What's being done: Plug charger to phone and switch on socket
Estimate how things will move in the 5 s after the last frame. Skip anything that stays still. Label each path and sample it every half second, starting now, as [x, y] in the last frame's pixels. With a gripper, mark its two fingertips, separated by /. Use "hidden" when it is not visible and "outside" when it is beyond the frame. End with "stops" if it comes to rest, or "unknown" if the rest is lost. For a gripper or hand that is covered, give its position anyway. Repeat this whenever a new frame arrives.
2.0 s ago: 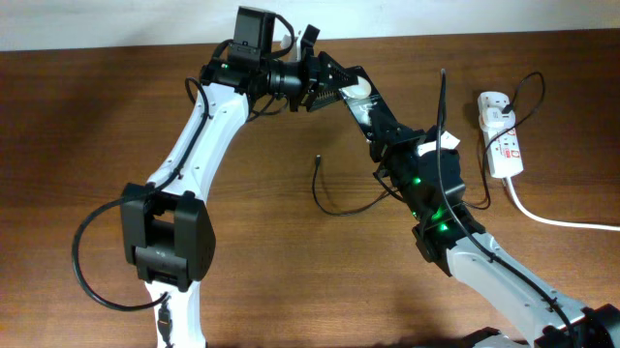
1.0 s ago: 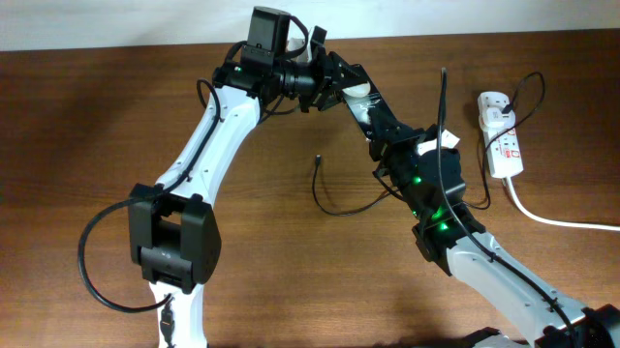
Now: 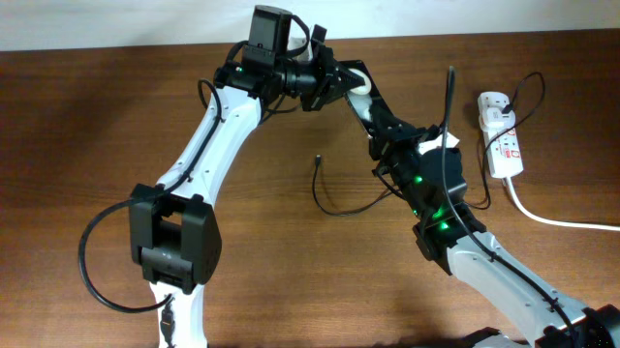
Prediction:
black Galaxy smartphone: [368, 102] [352, 94] [332, 88] [299, 88] [274, 85] [251, 81] [235, 79] stops
robot's left gripper: [362, 83]/[362, 82] [359, 82]/[359, 81] [323, 67]/[324, 67] [289, 72]/[289, 72] [257, 65]/[257, 65] [251, 64]/[252, 63] [225, 60]/[225, 60] stops
robot's right gripper: [373, 110]/[372, 112] [374, 103]/[368, 119] [372, 111]/[369, 133] [365, 128]/[371, 148] [352, 159]/[364, 170] [354, 135]/[372, 142] [317, 152]/[330, 156] [308, 162]/[322, 166] [307, 166]/[320, 169] [307, 164]/[318, 167] [309, 166]/[314, 167]

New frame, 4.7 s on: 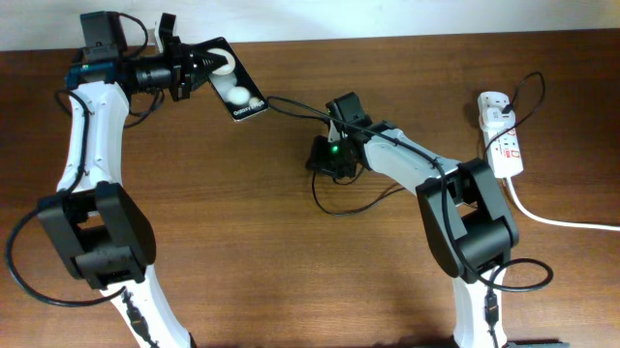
black Galaxy smartphone: [232, 79] [232, 79] [232, 81] [242, 84] [259, 87] [279, 91] [298, 93] stops
black charger cable: [431, 185] [431, 185] [433, 182] [438, 179] [444, 179] [446, 181] [436, 181] [426, 178] stops
robot's left gripper: [225, 62]/[225, 62] [225, 62]/[225, 62] [225, 64]/[225, 64] [233, 65]/[233, 65] [256, 68]/[256, 68] [287, 71]/[287, 71] [304, 74]/[304, 74] stops
robot's right gripper: [307, 165]/[316, 168] [311, 167]/[311, 167] [315, 147]/[315, 147] [331, 138]/[331, 138] [348, 148]/[348, 148] [354, 165]/[355, 165] [333, 174]/[333, 174] [313, 168]/[313, 168] stops

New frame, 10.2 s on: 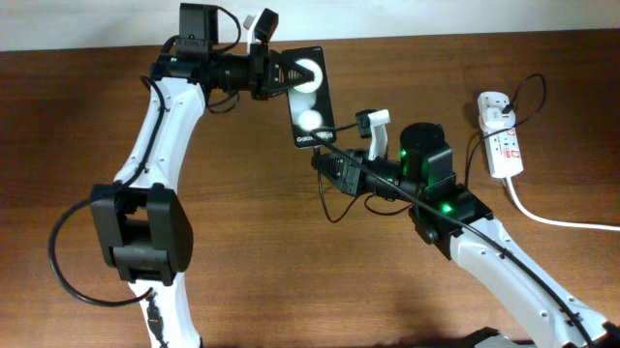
black Galaxy smartphone: [309, 98] [309, 97] [302, 121] [281, 146] [280, 161] [283, 169] stops
black charger cable: [425, 177] [425, 177] [425, 183] [421, 187] stops
robot's left gripper: [313, 77]/[313, 77] [311, 76]/[311, 76] [301, 102]/[301, 102] [276, 128]/[277, 128] [274, 143]/[275, 143] [278, 154]/[280, 152] [273, 158]/[285, 150] [253, 160]/[270, 152] [225, 160]/[242, 154] [184, 88]/[215, 78] [174, 91]/[224, 75]
robot's right gripper: [314, 160]/[319, 160] [310, 162]/[324, 161] [342, 156]/[360, 160] [344, 161]/[363, 164] [344, 163]/[363, 166] [344, 163]/[363, 166] [344, 163]/[363, 166] [344, 163]/[363, 166] [345, 169]/[364, 171] [419, 144]/[421, 144] [533, 139]/[533, 139]

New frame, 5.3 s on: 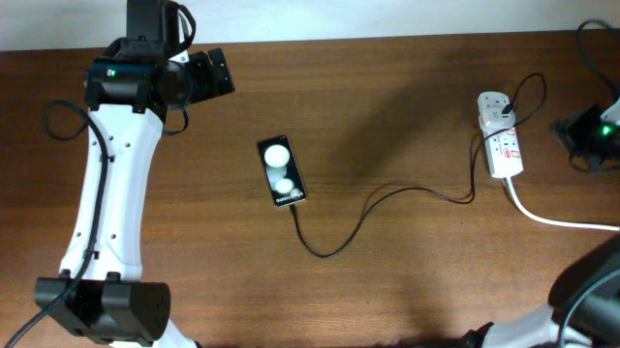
robot's right gripper: [553, 125]/[553, 125] [542, 128]/[542, 128] [518, 127]/[518, 127] [512, 128]/[512, 128] [509, 129]/[509, 129] [508, 130]/[508, 130] [506, 132]/[507, 132] [582, 125]/[582, 125] [572, 52]/[575, 53] [502, 89]/[552, 91] [502, 116]/[564, 114]

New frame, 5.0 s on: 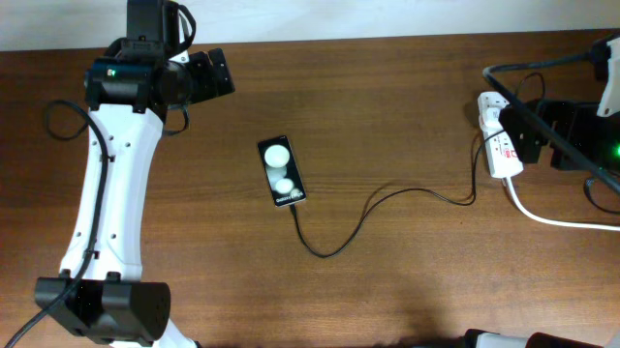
robot's left gripper: [174, 92]/[224, 75] [174, 92]/[224, 75] [174, 92]/[224, 75] [174, 92]/[224, 75] [174, 92]/[224, 75] [174, 92]/[224, 75] [174, 92]/[224, 75] [174, 92]/[224, 75] [212, 87]/[266, 77] [226, 92]/[281, 85] [216, 99]/[271, 92]
robot's right gripper: [502, 116]/[564, 114] [484, 92]/[558, 66] [457, 178]/[525, 157] [428, 211]/[482, 194] [421, 218]/[471, 201] stops

